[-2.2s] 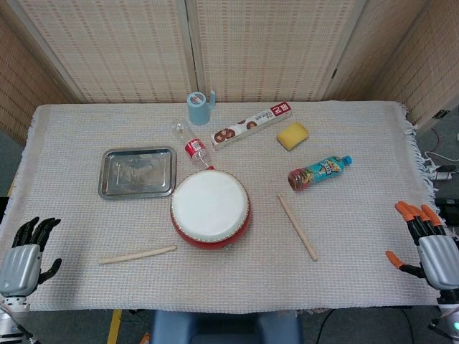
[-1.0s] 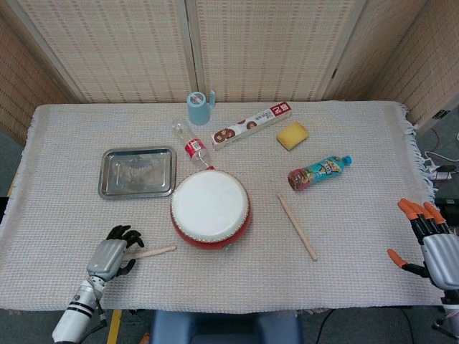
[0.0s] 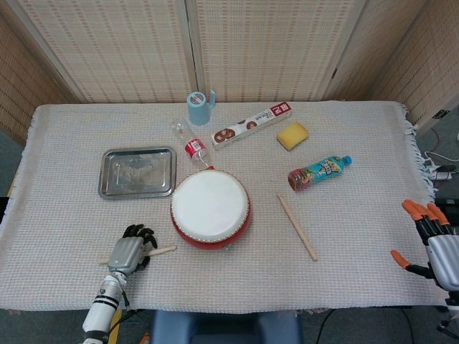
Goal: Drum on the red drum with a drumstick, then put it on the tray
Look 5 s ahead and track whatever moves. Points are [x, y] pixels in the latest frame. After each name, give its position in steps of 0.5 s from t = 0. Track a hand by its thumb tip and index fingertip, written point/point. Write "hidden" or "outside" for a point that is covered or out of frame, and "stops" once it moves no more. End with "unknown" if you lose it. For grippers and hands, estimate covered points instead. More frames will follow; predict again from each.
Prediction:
wooden drumstick: [137, 255] [140, 251] [140, 246] [134, 239] [124, 231] [121, 231] [112, 239] [121, 234] [139, 231] [148, 231] [141, 233]
left robot hand: [148, 258]/[156, 247] [147, 258]/[154, 251] [143, 253]/[148, 246] [134, 244]/[140, 236] [122, 235]/[133, 227] [121, 233]/[134, 227] [123, 232]/[138, 228] [136, 232]/[147, 231] [150, 239]/[156, 235] [154, 238]/[160, 238] [148, 233]/[155, 237]

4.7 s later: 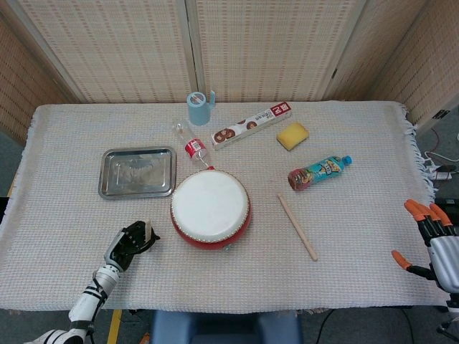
wooden drumstick: [148, 233] [137, 233] [124, 241] [131, 244] [134, 247] [137, 251] [137, 254] [137, 252] [137, 251] [133, 248] [123, 229]
left robot hand: [153, 234]/[159, 238] [145, 233]/[153, 236] [135, 235]/[146, 234] [141, 240]/[153, 246] [145, 246]/[157, 258] [152, 254]/[160, 266] [155, 260]/[160, 267] [160, 267]/[155, 267] [158, 260]/[153, 266] [153, 257]/[147, 261] [136, 234]/[132, 230]

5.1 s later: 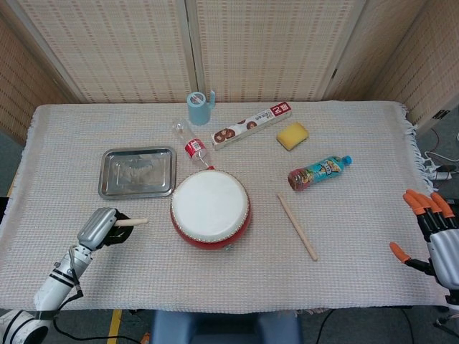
wooden drumstick: [120, 224] [144, 211] [160, 202] [159, 199] [159, 194] [159, 192] [163, 197] [164, 198] [165, 197] [164, 195] [160, 189]
left robot hand: [131, 229]/[128, 222] [140, 216]/[145, 207] [155, 207]/[159, 199] [156, 202]/[159, 195] [154, 199]/[159, 190] [155, 197]/[159, 189] [159, 201]/[162, 194] [159, 202]/[163, 194] [160, 202]/[164, 194] [159, 199]/[163, 191] [156, 194]/[159, 186]

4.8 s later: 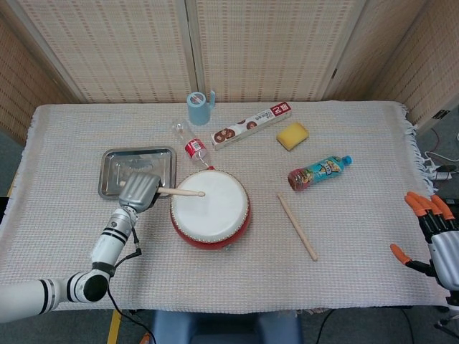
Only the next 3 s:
wooden drumstick: [162, 190] [158, 189] [135, 170] [134, 167] [138, 165] [147, 176] [150, 176]
left robot hand: [158, 195]/[161, 186] [154, 193]/[158, 185] [130, 174]/[132, 165] [130, 172]/[131, 162] [134, 174]/[139, 152] [133, 174]/[139, 139] [118, 175]/[122, 140]

